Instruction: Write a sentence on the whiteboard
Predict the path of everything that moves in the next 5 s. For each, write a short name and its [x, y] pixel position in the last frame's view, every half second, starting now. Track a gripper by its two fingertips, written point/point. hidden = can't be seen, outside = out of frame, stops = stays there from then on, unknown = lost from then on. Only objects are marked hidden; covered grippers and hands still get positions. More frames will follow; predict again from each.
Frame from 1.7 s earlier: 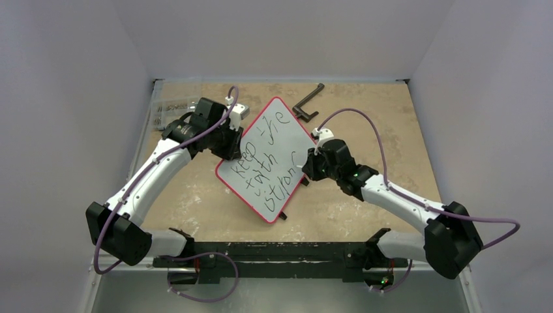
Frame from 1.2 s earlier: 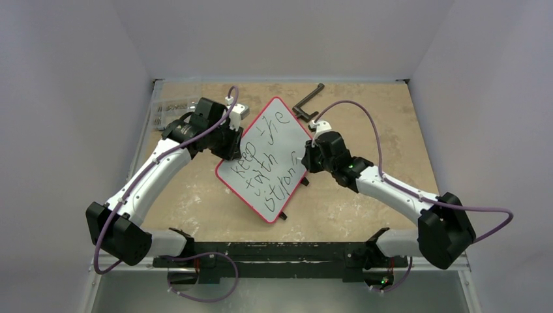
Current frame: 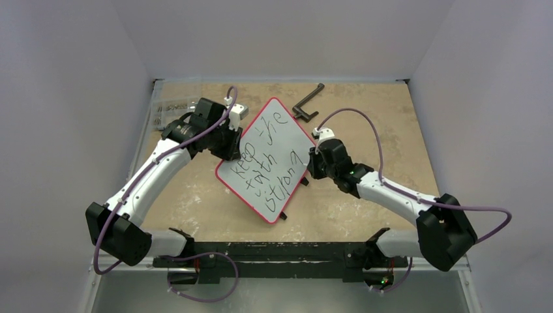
white marker pen: [314, 167] [314, 170] [311, 170] [308, 167] [308, 164] [314, 158] [317, 158] [317, 160] [312, 160] [296, 154] [274, 141]
robot's right gripper: [308, 167]/[310, 167] [308, 170]/[310, 170] [305, 170]/[306, 170] [302, 165]/[304, 165] [301, 165]/[303, 164] [310, 155]/[312, 155] [311, 156]/[313, 155] [311, 158]/[313, 157] [311, 159]/[313, 159] [289, 152]/[291, 151] [269, 139]/[270, 138]

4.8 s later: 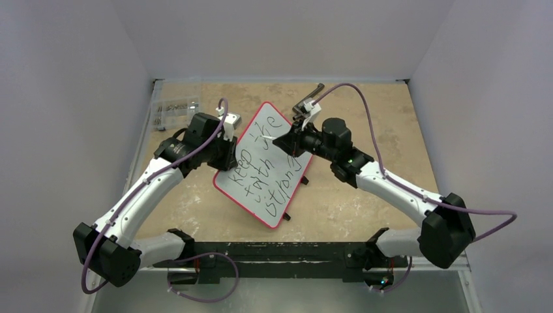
red-framed whiteboard: [265, 165] [265, 165] [263, 167] [258, 169] [269, 169] [280, 170] [287, 170] stops
white marker pen: [278, 141] [270, 139] [274, 137] [278, 140] [289, 138] [299, 137] [306, 136] stops
robot's left gripper: [230, 162]/[235, 164] [230, 162]/[235, 164] [225, 164]/[232, 167] [217, 166]/[227, 170] [222, 169]/[232, 173] [235, 174]/[245, 178] [256, 171]/[267, 176] [244, 165]/[261, 174] [211, 173]/[226, 175] [221, 180]/[232, 182] [230, 183]/[239, 184]
robot's right gripper: [274, 141]/[276, 140] [264, 140]/[266, 139] [270, 134]/[272, 133] [275, 139]/[276, 139] [281, 137]/[283, 136] [289, 135]/[291, 134] [307, 132]/[309, 131] [309, 132]/[311, 132] [305, 134]/[307, 133] [303, 135]/[305, 134] [302, 137]/[303, 136]

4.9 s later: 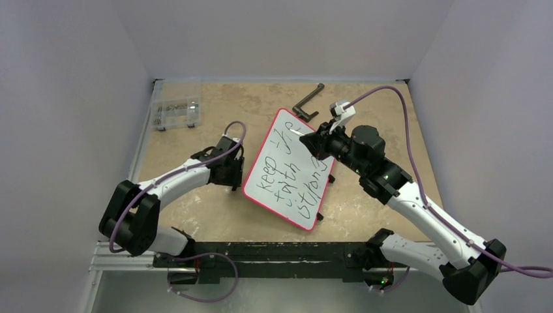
white marker pen: [305, 137] [305, 137] [301, 137] [292, 141] [281, 151] [274, 161] [269, 167] [266, 170] stops
black marker cap: [234, 185] [234, 185] hidden hidden hidden hidden [245, 174] stops
robot's left gripper: [229, 183]/[239, 184] [232, 187]/[238, 187] [235, 183]/[236, 183] [226, 162]/[227, 162] [216, 163]/[217, 164] [238, 170]/[239, 171] [242, 173]/[242, 175] stops
robot's right gripper: [302, 136]/[304, 136] [302, 137]/[303, 136] [300, 136]/[302, 135] [290, 137]/[292, 136] [282, 154]/[283, 152] [272, 168]/[273, 167] [268, 171]/[268, 169] [266, 171]/[267, 169] [264, 171]/[265, 169] stops

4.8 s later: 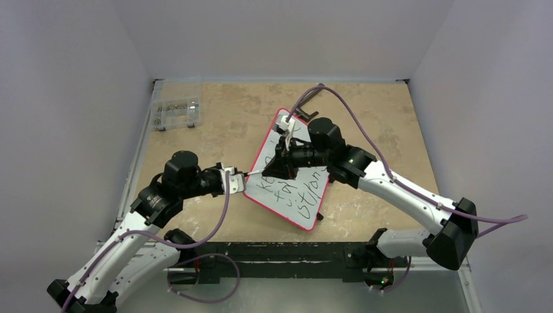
white marker pen: [264, 170] [259, 170] [254, 170] [247, 171] [241, 172] [238, 172] [240, 165] [256, 138] [324, 134] [340, 159] [350, 169]
black marker cap: [245, 174] [242, 174] hidden hidden hidden hidden [227, 168] [241, 135] [311, 124] hidden [348, 162]
robot's left gripper: [243, 174]/[243, 175] [242, 174]/[242, 175] [237, 176]/[238, 177] [231, 177]/[231, 178] [224, 178]/[225, 179] [222, 179]/[223, 180] [230, 168]/[234, 177] [232, 166]/[238, 182] [229, 152]/[244, 181] [211, 139]/[236, 158] [197, 136]/[225, 149]
robot's right gripper: [263, 172]/[264, 171] [257, 173]/[258, 171] [247, 175]/[248, 173] [240, 176]/[241, 174] [231, 176]/[232, 175] [228, 177]/[230, 176] [229, 171]/[231, 169] [251, 135]/[253, 134] [321, 133]/[323, 132] [342, 156]/[345, 156] [351, 162]/[353, 163]

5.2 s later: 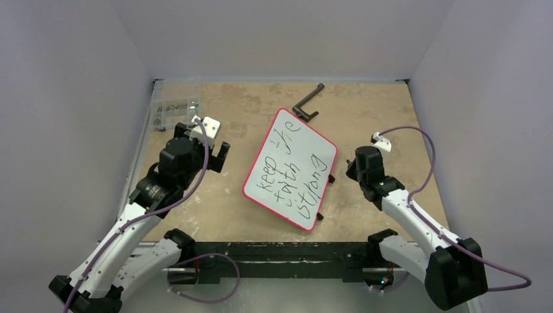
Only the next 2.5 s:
white marker pen: [353, 170] [339, 184] stops
black marker cap: [348, 162] [337, 170] stops
robot's left gripper: [194, 136]/[223, 148] [193, 137]/[222, 149] [192, 137]/[221, 149] [191, 137]/[220, 146] [171, 140]/[202, 143] [173, 145]/[200, 145]
robot's right gripper: [351, 165]/[353, 166] [349, 164]/[358, 170] [345, 149]/[367, 162] [332, 133]/[352, 137] [329, 146]/[348, 143] [339, 147]/[359, 146]

